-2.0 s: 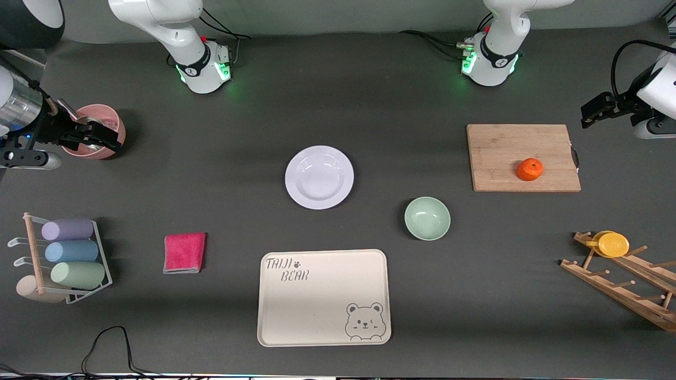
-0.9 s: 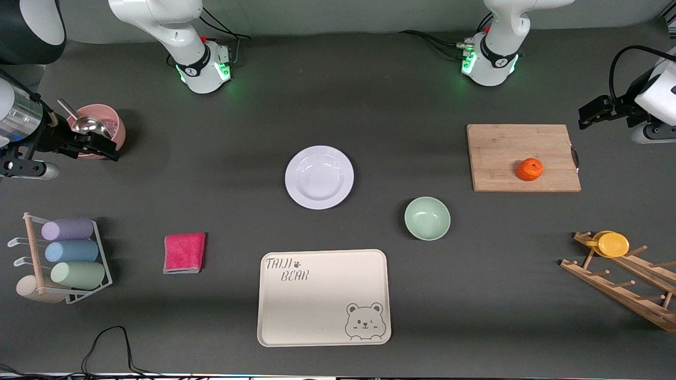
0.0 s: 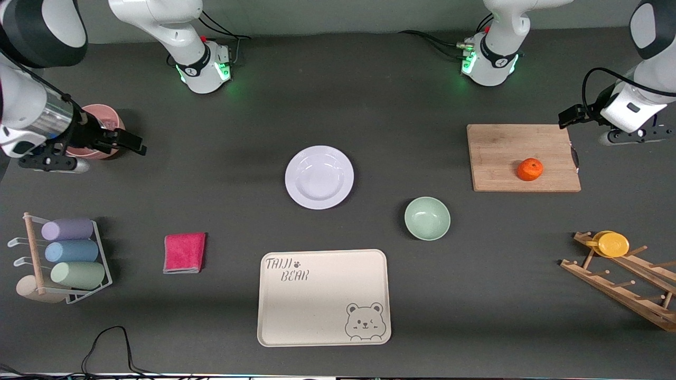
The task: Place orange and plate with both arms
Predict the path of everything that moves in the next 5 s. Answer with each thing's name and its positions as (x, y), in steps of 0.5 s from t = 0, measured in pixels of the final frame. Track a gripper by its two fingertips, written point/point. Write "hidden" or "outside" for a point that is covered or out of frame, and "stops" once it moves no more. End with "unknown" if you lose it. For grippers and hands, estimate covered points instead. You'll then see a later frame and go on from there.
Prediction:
orange: (530, 169) (530, 169) (530, 169) (530, 169) (530, 169) (530, 169) (531, 168) (541, 162) (571, 143) (579, 122) hidden
robot's left gripper: (562, 125)/(598, 122) (549, 130)/(582, 126) (530, 154)/(560, 151) (520, 166)/(548, 164) (518, 168)/(546, 166) (519, 168)/(545, 166) (522, 169)/(541, 167) (530, 164)/(550, 162) (563, 142)/(588, 140) (558, 119)/(588, 119) (429, 144)/(457, 139)
robot's right gripper: (112, 150)/(144, 152) (148, 155)/(173, 157) (176, 157)/(195, 161) (195, 162)/(209, 166) (218, 172)/(226, 174) (232, 174)/(241, 175) (235, 173)/(245, 170) (237, 171)/(246, 167) (245, 172)/(252, 168) (256, 181)/(262, 178) (268, 191)/(273, 187)

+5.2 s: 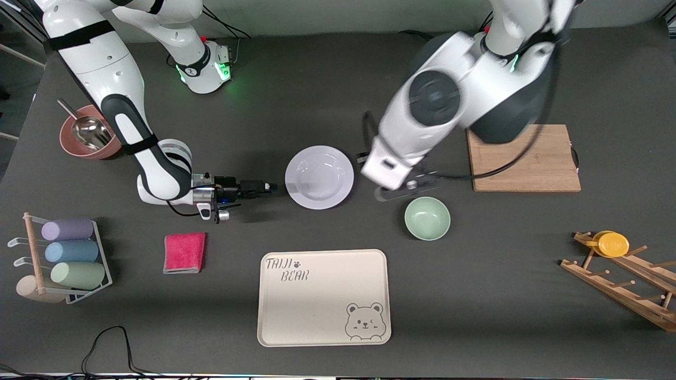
orange: hidden hidden (319, 171) (316, 171) (315, 170) (314, 169) (315, 172) (319, 183) (320, 213) (316, 260) (312, 307)
pale lavender plate: (319, 177) (319, 177) (319, 177) (319, 177) (319, 177) (319, 177) (321, 180) (323, 191) (319, 220) (310, 263) (300, 306)
robot's left gripper: (370, 167)/(395, 161) (315, 170)/(336, 164) (303, 168)/(321, 164) (302, 170)/(324, 164) (317, 183)/(346, 176) (410, 185)/(448, 180) (523, 173)/(566, 169) (567, 148)/(608, 143) (554, 141)/(595, 137) stops
robot's right gripper: (272, 192)/(278, 187) (277, 186)/(282, 179) (276, 181)/(282, 174) (279, 180)/(286, 173) (283, 180)/(291, 173) (290, 179)/(297, 173) (295, 177)/(296, 177) (295, 190)/(295, 189) (287, 215)/(288, 215) (278, 264)/(278, 264) (269, 296)/(270, 296)

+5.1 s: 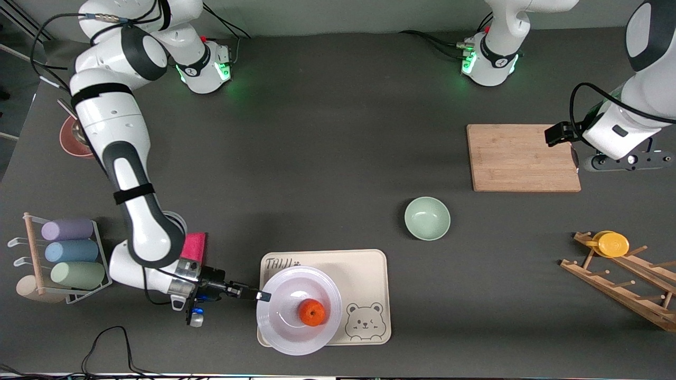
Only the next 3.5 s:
orange: (312, 312) (327, 311) stops
pale lavender plate: (299, 310) (316, 308) stops
robot's right gripper: (270, 297)/(270, 298) (289, 296)/(290, 296) (286, 295)/(292, 295) (247, 293)/(273, 288) (190, 266)/(224, 256) (123, 214)/(164, 207) (95, 184)/(140, 179) (98, 146)/(140, 142)

